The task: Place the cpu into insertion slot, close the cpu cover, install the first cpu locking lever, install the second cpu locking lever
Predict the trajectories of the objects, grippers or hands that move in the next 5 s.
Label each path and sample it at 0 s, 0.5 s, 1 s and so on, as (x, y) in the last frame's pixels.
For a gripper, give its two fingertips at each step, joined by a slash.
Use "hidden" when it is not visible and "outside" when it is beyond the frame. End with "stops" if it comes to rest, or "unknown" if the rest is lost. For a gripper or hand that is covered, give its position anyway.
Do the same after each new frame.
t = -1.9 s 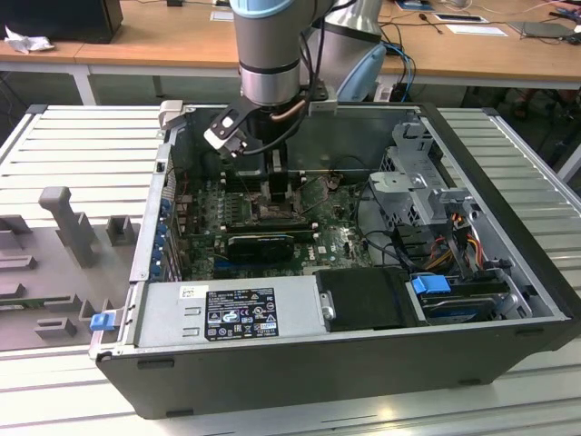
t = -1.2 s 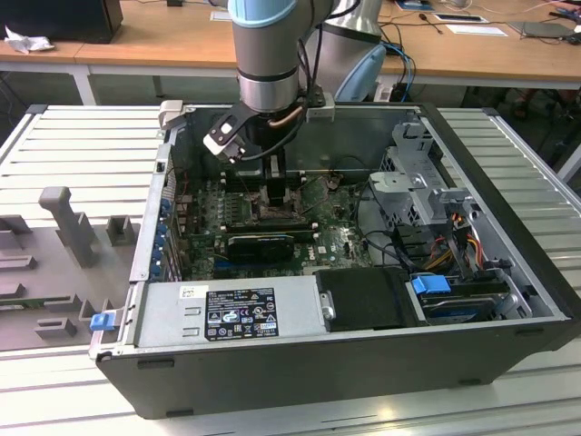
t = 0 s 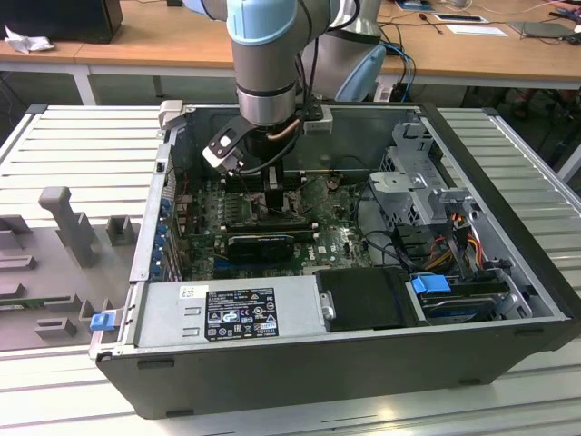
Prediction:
gripper: (275, 224)/(273, 206) (275, 226)/(273, 207) (275, 227)/(273, 205) (275, 226)/(273, 204) (275, 217)/(274, 207) (274, 211)/(274, 210) (274, 209)/(274, 209) (274, 206)/(274, 206) stops

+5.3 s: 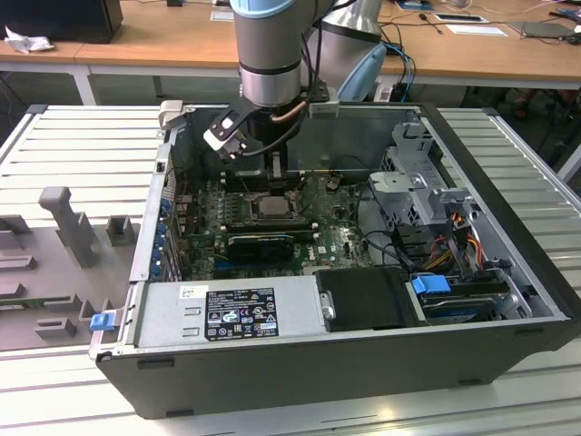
gripper: (277, 204)/(277, 204) (278, 204)/(278, 204) (278, 201)/(278, 201) (280, 199)/(279, 199) (282, 197)/(282, 197) (286, 195)/(286, 194) (288, 191)/(288, 191) (299, 187)/(299, 186) (312, 186)/(312, 186) (329, 186)/(329, 186) (329, 191)/(329, 191)

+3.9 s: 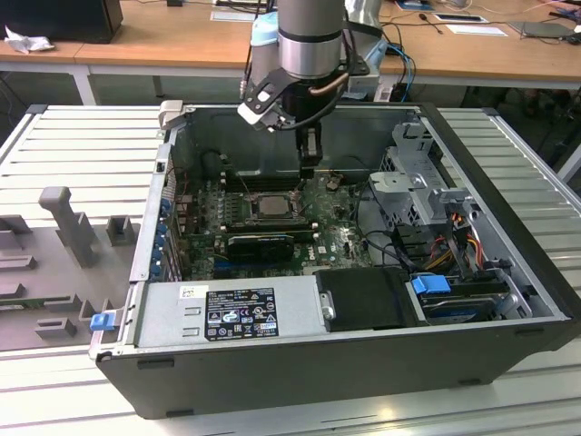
gripper: (310, 186)/(310, 186) (328, 186)/(328, 185) (330, 191)/(330, 190) (325, 192)/(325, 192) (324, 192)/(324, 192) (321, 192)/(321, 192) (320, 192)/(320, 192) (319, 192)/(319, 192) stops

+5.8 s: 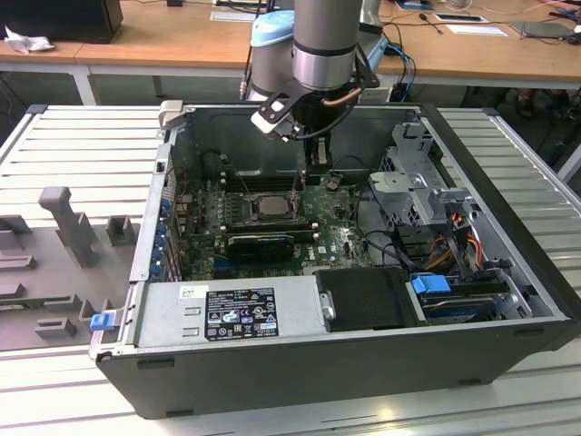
metal CPU socket cover: (295, 192) (295, 192) (294, 192) (294, 192) (294, 192) (291, 193) (287, 196) (282, 200) (277, 203) stops

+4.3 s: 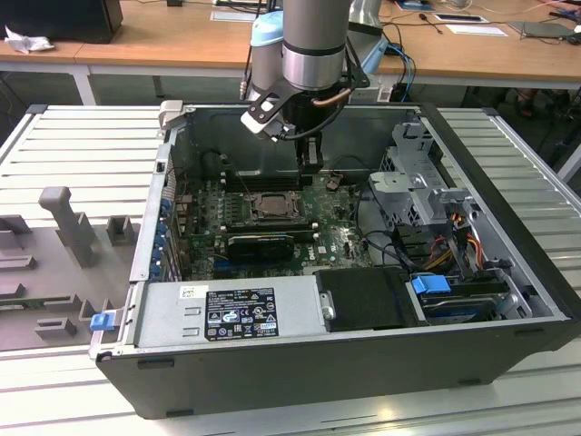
gripper: (305, 193)/(305, 193) (304, 193)/(304, 193) (300, 193)/(300, 193) (294, 194)/(294, 194) (286, 195)/(286, 194) (279, 195)/(279, 195) (276, 195)/(276, 195) (275, 193)/(275, 193) (276, 189)/(276, 189) (276, 187)/(276, 186) (276, 180)/(276, 180)

